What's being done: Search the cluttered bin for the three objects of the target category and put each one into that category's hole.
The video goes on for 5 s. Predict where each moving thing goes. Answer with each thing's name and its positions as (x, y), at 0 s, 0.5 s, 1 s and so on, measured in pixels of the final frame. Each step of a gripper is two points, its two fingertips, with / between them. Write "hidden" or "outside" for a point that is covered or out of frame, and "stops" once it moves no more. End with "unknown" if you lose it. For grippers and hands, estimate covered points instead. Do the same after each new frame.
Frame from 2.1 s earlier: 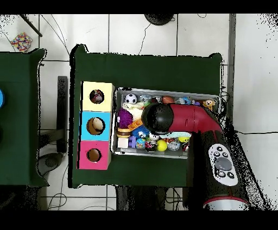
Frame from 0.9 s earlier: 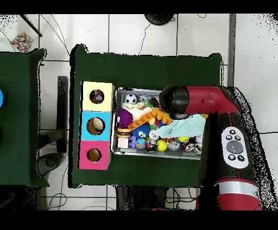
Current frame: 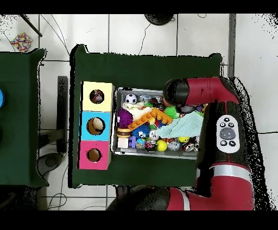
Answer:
light blue cloth: (184, 127) (184, 127) (184, 127) (184, 127) (184, 127) (184, 127) (184, 128) (184, 128) (183, 128) (180, 130) (171, 132)
gripper: (189, 104)/(197, 102) (192, 108)/(200, 105) (194, 110)/(203, 108) (201, 114)/(210, 112) (200, 120)/(209, 119) (195, 122)/(203, 122) (193, 122)/(201, 122) (196, 122)/(196, 122) (196, 122)/(196, 122) (185, 124)/(185, 124) (170, 128)/(170, 128)

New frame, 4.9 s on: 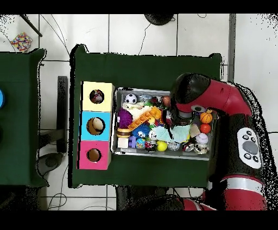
light blue cloth: (172, 132) (166, 131) (166, 130) (164, 134) stops
gripper: (171, 128)/(171, 128) (170, 128)/(170, 128) (172, 113)/(177, 114) (170, 111)/(179, 113) (174, 111)/(183, 113) (181, 108)/(190, 108) (184, 105)/(192, 105) (189, 109)/(197, 109) (190, 109)/(199, 108) (186, 108)/(195, 108) (187, 108)/(195, 108)

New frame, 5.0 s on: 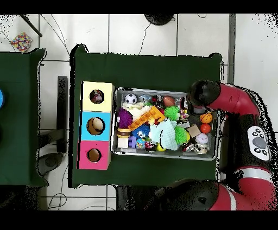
multicolored polka-dot beanbag: (185, 115) (185, 115) (184, 115) hidden hidden hidden hidden hidden hidden (193, 117) (186, 115)
gripper: (187, 108)/(195, 108) (185, 112)/(193, 112) (184, 116)/(192, 116) (184, 117)/(192, 117) (185, 117)/(192, 117) (189, 117)/(189, 117) (189, 116)/(189, 116) (191, 109)/(191, 109) (197, 108)/(197, 108) (197, 116)/(197, 116) (190, 115)/(190, 115)

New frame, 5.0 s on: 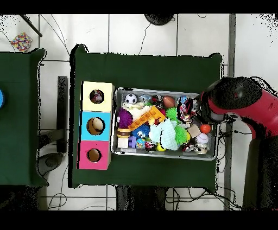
multicolored polka-dot beanbag: (186, 115) (170, 106) (161, 98) (151, 91) (142, 88) (133, 86) (126, 84) (122, 82) (115, 81) (104, 86) (99, 90)
gripper: (190, 114)/(190, 114) (176, 111)/(176, 111) (169, 101)/(169, 101) (157, 95)/(157, 95) (149, 95)/(149, 95) (140, 92)/(140, 92) (131, 91)/(131, 91) (128, 89)/(128, 89) (120, 86)/(120, 86) (109, 92)/(109, 92) (106, 96)/(106, 96)

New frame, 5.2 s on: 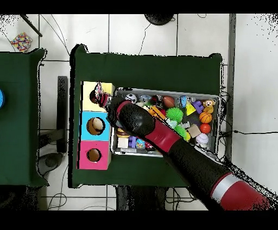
multicolored polka-dot beanbag: (99, 91) (93, 95) (89, 99) (87, 103) (87, 104) (88, 104) (90, 100) (90, 99) (91, 99) (92, 96) (93, 94)
gripper: (103, 96)/(103, 96) (96, 102)/(96, 102) (94, 106)/(94, 106) (93, 107)/(93, 107) (93, 108)/(93, 108) (95, 106)/(95, 106) (96, 103)/(96, 103) (96, 103)/(96, 103) (97, 102)/(97, 102) (98, 99)/(98, 99) (99, 98)/(99, 98)

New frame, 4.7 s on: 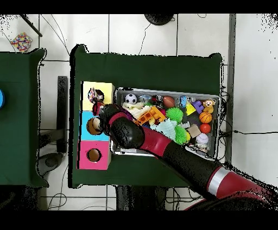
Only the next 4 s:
gripper: (98, 99)/(98, 99) (99, 98)/(99, 98) (99, 98)/(99, 98) (95, 98)/(103, 98) (95, 98)/(103, 99) (96, 99)/(104, 99) (97, 106)/(105, 106) (107, 115)/(116, 114) (129, 105)/(139, 105)

